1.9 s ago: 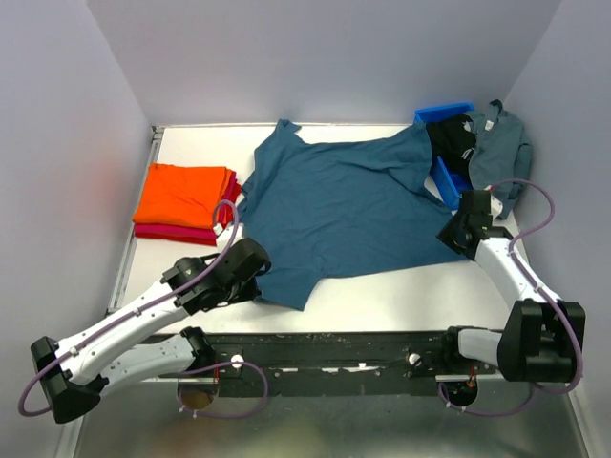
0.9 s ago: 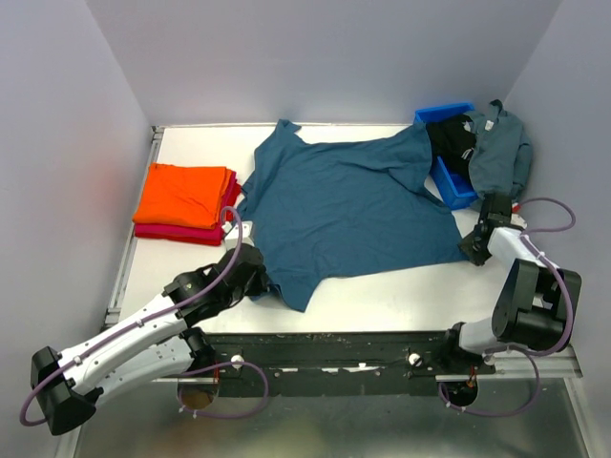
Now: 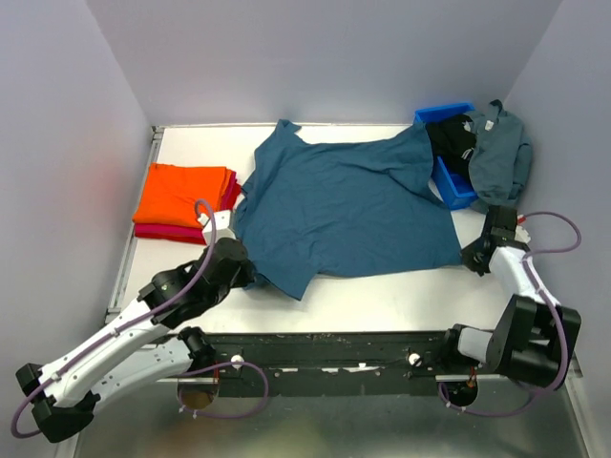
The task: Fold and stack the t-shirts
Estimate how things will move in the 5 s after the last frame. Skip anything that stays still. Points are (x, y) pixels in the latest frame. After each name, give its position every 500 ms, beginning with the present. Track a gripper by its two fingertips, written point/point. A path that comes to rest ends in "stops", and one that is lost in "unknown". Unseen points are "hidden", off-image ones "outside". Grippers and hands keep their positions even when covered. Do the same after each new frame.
teal blue t-shirt: (335, 208) (339, 211) (340, 210) (340, 203) (339, 196) stops
robot's left gripper: (252, 264)/(252, 264) (251, 280)/(251, 280) (262, 254)/(262, 254) (251, 218)/(251, 218) (242, 189)/(242, 189) (245, 185)/(245, 185) (238, 177)/(238, 177) (247, 169)/(247, 169) (254, 160)/(254, 160) (231, 163)/(262, 160) (236, 247)/(256, 237)
robot's right gripper: (466, 262)/(466, 262) (469, 270)/(469, 270) (465, 260)/(465, 260) (469, 227)/(469, 227) (461, 211)/(461, 211) (455, 199)/(455, 199) (449, 189)/(449, 189) (449, 186)/(449, 186) (449, 187)/(449, 187) (448, 185)/(456, 196) (444, 235)/(448, 241)

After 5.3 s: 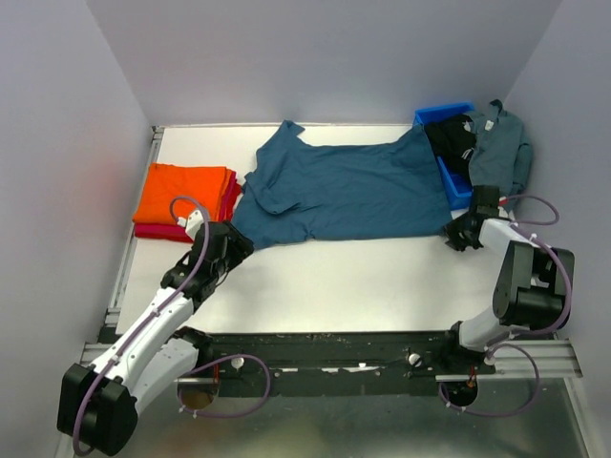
robot's left gripper: (234, 254)/(251, 241) (231, 248)/(248, 235) (231, 247)/(248, 235) (232, 249)/(250, 237) (234, 252)/(252, 239) (235, 251)/(246, 241) (227, 252)/(237, 242) (223, 257)/(233, 247) (222, 258)/(230, 250) (220, 248)/(228, 237) (222, 254)/(229, 243)
robot's right gripper: (443, 234)/(448, 241) (447, 225)/(452, 234) (448, 223)/(452, 231) (450, 229)/(454, 236) (452, 235)/(452, 235) (451, 259)/(451, 259) stops

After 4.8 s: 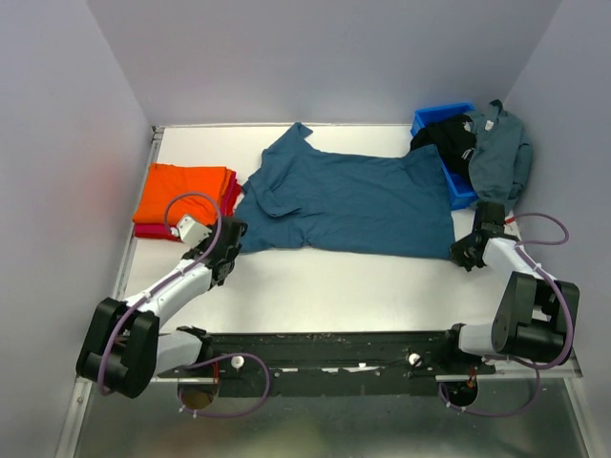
teal blue t-shirt: (346, 199) (345, 201) (345, 199) (342, 206) (337, 225) stops
robot's left gripper: (222, 254)/(229, 244) (223, 249)/(223, 249) (216, 226)/(216, 226) (213, 251)/(213, 251) (206, 280)/(219, 265) (215, 237)/(231, 227) (229, 228)/(241, 220) (215, 275)/(226, 263) (213, 284)/(222, 274) (216, 275)/(216, 275) (215, 277)/(215, 277)
robot's right gripper: (453, 258)/(453, 258) (453, 258)/(453, 258) (464, 237)/(464, 237) (465, 259)/(465, 259) (460, 262)/(467, 276) (408, 225)/(418, 230) (334, 209)/(340, 209) (372, 234)/(380, 235) (314, 217)/(320, 218) (283, 217)/(288, 217) (279, 226)/(284, 226)

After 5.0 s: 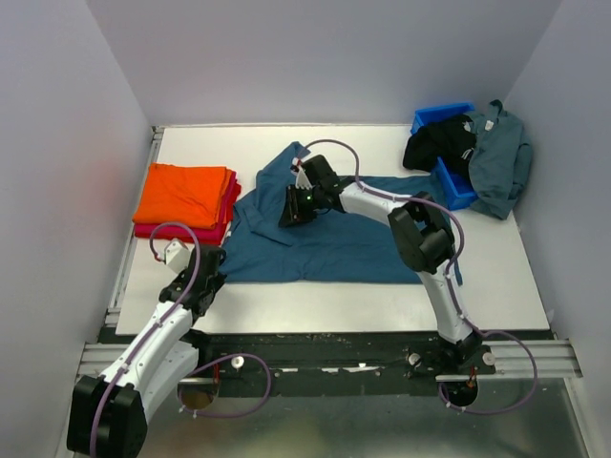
robot's left gripper: (215, 277)/(215, 277) (215, 279)/(215, 279) (215, 279)/(215, 279) (215, 279)/(215, 279) (215, 279)/(215, 279) (204, 267)/(221, 252) (233, 195)/(256, 184) (261, 157)/(283, 152) (273, 162)/(280, 160) (279, 171)/(279, 171) (280, 164)/(280, 164)
robot's right gripper: (279, 226)/(284, 226) (275, 227)/(279, 227) (277, 225)/(277, 225) (289, 225)/(289, 225) (302, 219)/(302, 219) (307, 219)/(317, 219) (323, 215)/(332, 214) (335, 208)/(343, 209) stops

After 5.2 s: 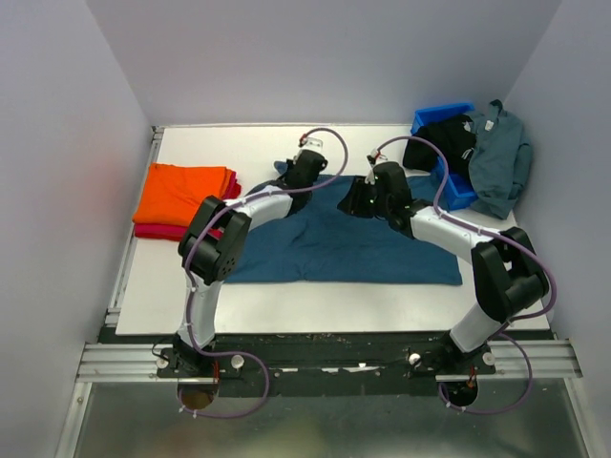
robot's left gripper: (291, 179)/(291, 179) (300, 202)/(316, 205) (286, 165)/(303, 164) (277, 179)/(292, 177) (285, 169)/(285, 169) (283, 137)/(283, 137) (280, 134)/(280, 134) (286, 137)/(286, 137) (290, 128)/(290, 128) (266, 130)/(266, 130) (261, 136)/(261, 136)
robot's right gripper: (339, 205)/(347, 206) (348, 203)/(358, 205) (350, 203)/(359, 205) (350, 203)/(360, 205) (351, 204)/(360, 206) (351, 204)/(360, 206) (351, 203)/(361, 206) (353, 203)/(363, 205) (388, 181)/(396, 184) (406, 162)/(415, 164) (420, 162)/(429, 164)

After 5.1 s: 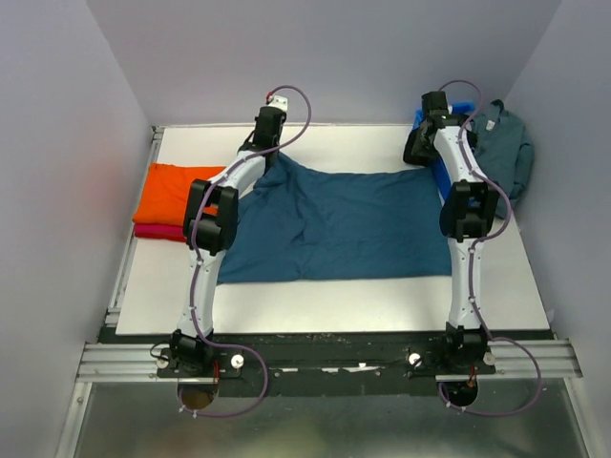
teal blue t-shirt: (333, 224) (333, 224) (333, 224) (333, 224) (333, 224) (334, 224) (336, 223) (336, 225) (334, 230) (333, 234) (335, 237)
blue plastic bin: (456, 155) (470, 154) stops
robot's left gripper: (261, 137)/(261, 137) (263, 137)/(263, 137) (264, 138)/(264, 138) (265, 138)/(265, 138) (267, 138)/(267, 138) (274, 142)/(274, 142) (271, 140)/(271, 140) (269, 147)/(269, 147) (269, 155)/(269, 155) (262, 158)/(262, 158) (255, 189)/(255, 189)
robot's right gripper: (419, 159)/(428, 161) (428, 152)/(439, 155) (430, 155)/(439, 158) (424, 167)/(431, 169) (430, 171)/(430, 171) (437, 159)/(437, 159) (438, 170)/(438, 170) (444, 183)/(444, 183) (450, 190)/(450, 190) (451, 197)/(451, 197) (452, 209)/(452, 209)

